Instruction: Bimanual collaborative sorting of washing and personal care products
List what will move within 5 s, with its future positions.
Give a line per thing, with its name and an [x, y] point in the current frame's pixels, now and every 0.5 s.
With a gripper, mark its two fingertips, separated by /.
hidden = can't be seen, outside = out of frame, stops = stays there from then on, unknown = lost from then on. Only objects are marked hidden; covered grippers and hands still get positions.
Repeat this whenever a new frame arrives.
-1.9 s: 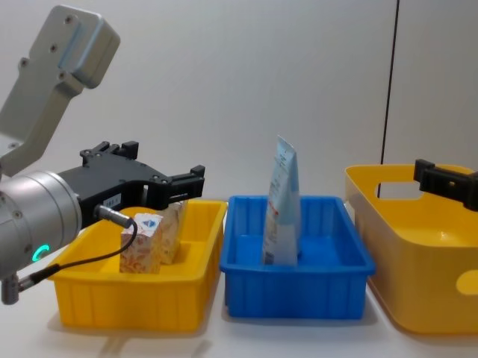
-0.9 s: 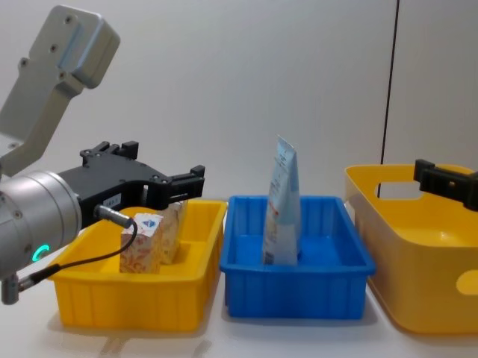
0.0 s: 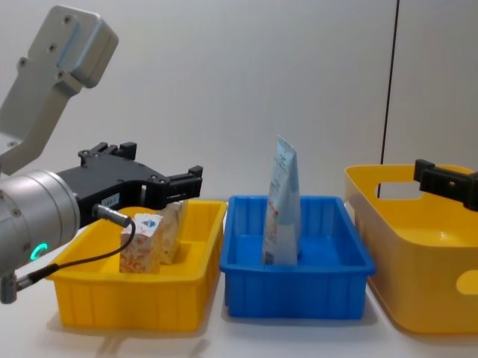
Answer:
red floral tissue pack: [141, 251] [141, 251] [141, 251] [141, 251] [141, 251] [141, 251] [141, 251] [141, 251] [143, 250] [148, 218] [163, 178]
left gripper: [130, 149]/[197, 175] [114, 168]/[180, 193] [98, 188]/[162, 211] [87, 205]/[149, 227] [97, 215]/[157, 235] [106, 225]/[164, 242] [114, 233]/[169, 249] [126, 240]/[165, 253] [139, 241]/[158, 250] [143, 206]/[162, 214] [157, 162]/[176, 169]

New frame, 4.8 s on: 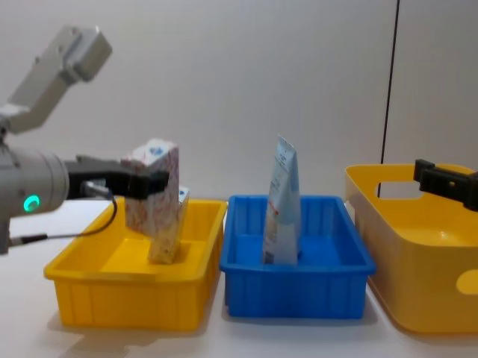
red floral tissue pack: [151, 187] [180, 164] [209, 167] [237, 177] [249, 180] [269, 193] [289, 206] [302, 215] stops
left gripper: [146, 172]/[165, 180] [174, 147]/[191, 154] [201, 149]/[218, 156] [229, 158]/[245, 166] [242, 160]/[257, 168] [261, 171]/[275, 182] [279, 183]/[294, 197] [292, 190]/[306, 207] stops
right gripper: [420, 170]/[477, 151] [420, 170]/[477, 151] [420, 170]/[477, 151] [420, 170]/[477, 151] [420, 170]/[477, 151] [418, 169]/[477, 152] [417, 167]/[477, 153] [415, 164]/[476, 154] [423, 176]/[471, 164] [433, 192]/[466, 175] [426, 205]/[457, 179]

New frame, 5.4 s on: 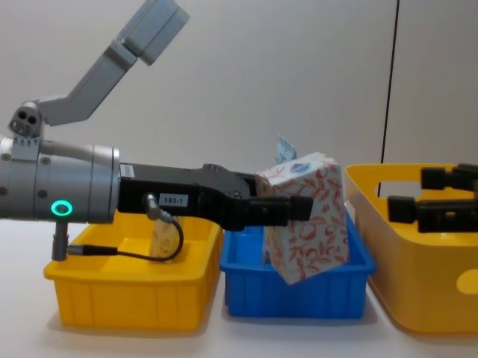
red floral tissue pack: [304, 217] [304, 217] [303, 217] [291, 218] [279, 219] [269, 220] [274, 222] [277, 221] [277, 216] [276, 209] [287, 200]
left gripper: [294, 192]/[308, 208] [294, 192]/[308, 208] [294, 192]/[308, 208] [293, 192]/[308, 208] [293, 192]/[307, 208] [292, 192]/[306, 208] [296, 193]/[311, 209] [298, 191]/[312, 207] [297, 185]/[311, 200] [297, 178]/[311, 192] [306, 170]/[321, 183]
right gripper: [392, 209]/[426, 178] [358, 218]/[388, 184] [338, 236]/[364, 200] [314, 243]/[342, 203] [290, 249]/[319, 207] [270, 254]/[300, 210] [268, 253]/[299, 210] [274, 250]/[305, 208] [275, 251]/[305, 210] [269, 254]/[300, 216] [261, 251]/[292, 215]

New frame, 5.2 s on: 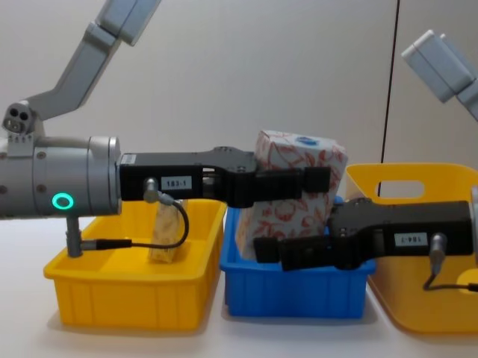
red floral tissue pack: [291, 197] [292, 189] [293, 187] [300, 182] [317, 172] [334, 162] [380, 145] [421, 131] [445, 123] [467, 120] [477, 138]
left gripper: [310, 167]/[326, 180] [314, 162]/[330, 174] [315, 160]/[332, 172] [310, 156]/[335, 171] [300, 152]/[339, 170] [290, 148]/[344, 169] [302, 154]/[344, 176] [311, 158]/[344, 181] stops
right gripper: [258, 250]/[288, 215] [260, 242]/[280, 219] [262, 238]/[278, 220] [270, 233]/[284, 216] [290, 222]/[302, 206] [310, 210]/[321, 196] [357, 194]/[368, 182] [399, 178]/[410, 168] [422, 167]/[435, 159] [446, 160]/[460, 153] [471, 175]/[477, 168]

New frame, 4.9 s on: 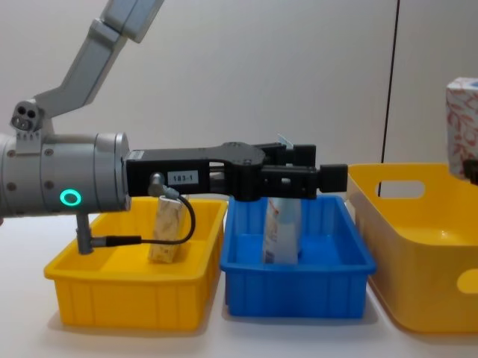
red floral tissue pack: [477, 131] [477, 162] [477, 201] [477, 268] [476, 270] stops
left gripper: [311, 156]/[344, 178] [311, 156]/[344, 178] [311, 156]/[344, 178] [311, 156]/[344, 178] [311, 156]/[344, 178] [311, 156]/[344, 178] [311, 156]/[344, 179] [304, 161]/[341, 184] [284, 167]/[329, 192] [257, 170]/[307, 195] [222, 166]/[277, 192]
right gripper: [466, 169]/[477, 161] [476, 197]/[477, 189] [477, 219]/[477, 210] [469, 229]/[477, 213] [459, 214]/[477, 195] [447, 163]/[477, 146] [435, 116]/[477, 101] [428, 121]/[477, 105] [422, 154]/[477, 136] [419, 170]/[477, 151] [419, 170]/[477, 151]

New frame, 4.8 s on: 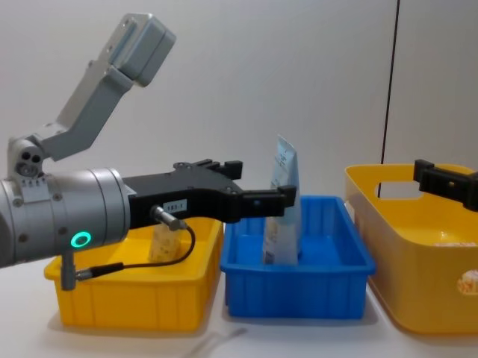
left gripper: [238, 169]/[291, 195] [198, 162]/[256, 187] [158, 154]/[221, 178] [134, 148]/[200, 173] stops
right gripper: [419, 170]/[477, 151] [419, 170]/[477, 151] [419, 170]/[477, 151] [419, 170]/[477, 151] [419, 170]/[477, 151] [389, 180]/[448, 160] [352, 193]/[410, 172] [315, 205]/[373, 183] [283, 214]/[343, 189] [269, 217]/[329, 193] [260, 218]/[319, 196]

